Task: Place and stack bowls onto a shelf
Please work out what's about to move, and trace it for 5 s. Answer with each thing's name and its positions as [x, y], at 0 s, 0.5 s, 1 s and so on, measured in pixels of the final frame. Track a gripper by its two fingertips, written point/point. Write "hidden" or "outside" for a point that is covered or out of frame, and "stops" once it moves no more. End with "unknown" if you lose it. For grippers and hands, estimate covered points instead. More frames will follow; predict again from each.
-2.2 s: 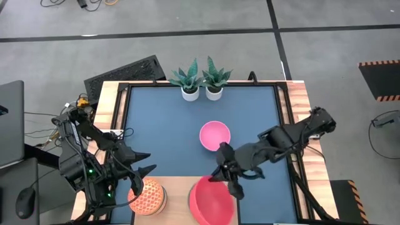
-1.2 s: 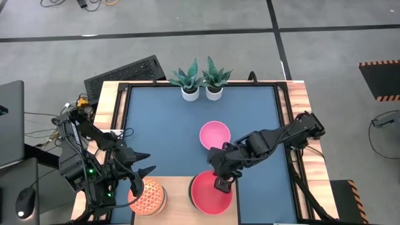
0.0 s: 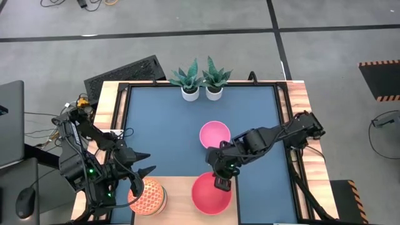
pink bowl: [215, 136] [215, 136] [215, 136] [215, 136] [215, 136] [215, 136] [215, 136] [214, 135] [213, 127] [212, 131] [215, 152]
blue bowl: hidden hidden hidden hidden hidden hidden hidden hidden [212, 134] [206, 138] [204, 140]
robot's left gripper: [151, 156]/[156, 167] [151, 156]/[156, 167] [151, 156]/[156, 167] [151, 157]/[156, 168] [151, 158]/[156, 168] [151, 152]/[157, 161] stops
robot's right gripper: [214, 176]/[215, 171] [205, 174]/[205, 168] [204, 178]/[204, 177] [206, 165]/[206, 164] [225, 129]/[228, 124] [221, 128]/[227, 120] [222, 125]/[225, 120] [222, 125]/[222, 124] [223, 117]/[223, 117] [226, 118]/[226, 118] [219, 148]/[220, 147]

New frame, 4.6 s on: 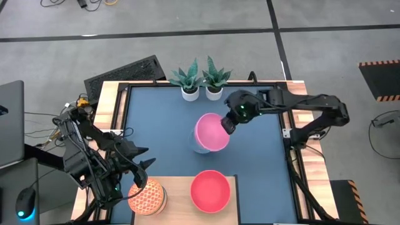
pink bowl: [212, 133] [216, 156] [218, 177] [215, 187] [216, 190] [216, 190] [213, 188] stops
robot's right gripper: [222, 121]/[222, 121] [220, 153]/[220, 152] [221, 155]/[221, 154] [217, 166]/[218, 166] [218, 170]/[218, 169] [218, 170]/[218, 168] [216, 171]/[216, 167] [216, 169]/[216, 164] [209, 177]/[207, 169] [209, 171]/[207, 165] [212, 171]/[210, 166]

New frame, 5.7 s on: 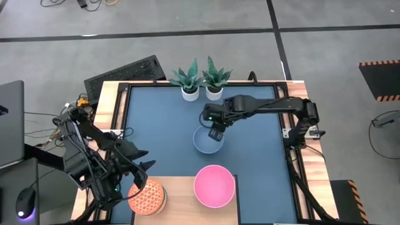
blue bowl: [208, 139] [208, 138] [207, 138] [207, 135] [204, 126] [208, 134] [219, 167] [220, 176] [221, 184] stops
robot's right gripper: [216, 126]/[218, 122] [213, 126]/[218, 121] [215, 129]/[221, 124] [217, 130]/[217, 130] [211, 111]/[211, 111] [210, 110]/[210, 109] [213, 159]/[213, 159] [211, 167]/[211, 166] [217, 167]/[217, 167] [222, 167]/[222, 167] [222, 166]/[222, 165]

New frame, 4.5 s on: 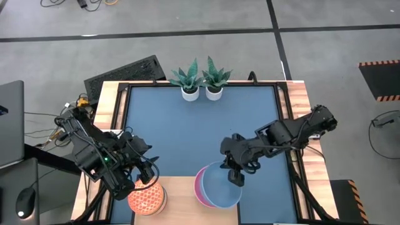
robot's left gripper: [153, 147]/[159, 157] [154, 148]/[159, 157] [154, 148]/[159, 157] [154, 148]/[159, 158] [154, 148]/[160, 158] [155, 150]/[161, 159] [155, 150]/[161, 159] [158, 147]/[163, 157] [153, 131]/[157, 144] [129, 103]/[131, 113] [130, 109]/[129, 118]
robot's right gripper: [222, 167]/[222, 167] [222, 166]/[222, 165] [222, 170]/[222, 168] [222, 175]/[223, 168] [215, 175]/[214, 167] [211, 183]/[209, 176] [209, 175]/[208, 170] [235, 161]/[231, 156] [266, 128]/[259, 122] [265, 107]/[260, 103] [266, 103]/[263, 99]

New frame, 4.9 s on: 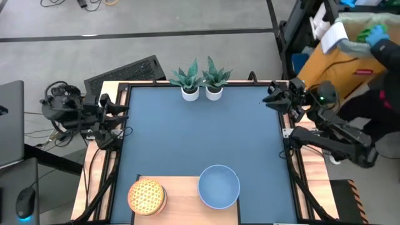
robot's left gripper: [130, 107]/[130, 116] [132, 113]/[130, 121] [136, 116]/[136, 123] [136, 116]/[137, 123] [138, 116]/[140, 123] [147, 134]/[147, 140] [146, 145]/[145, 151] [143, 166]/[136, 174] [143, 162]/[136, 171] [151, 153]/[146, 163] [154, 147]/[150, 156]
robot's right gripper: [266, 103]/[262, 99] [267, 106]/[264, 103] [261, 110]/[259, 107] [255, 133]/[252, 130] [251, 134]/[250, 129] [250, 129]/[250, 125] [250, 128]/[250, 123] [253, 133]/[252, 128] [254, 135]/[252, 130] [254, 131]/[252, 127] [253, 128]/[252, 123]

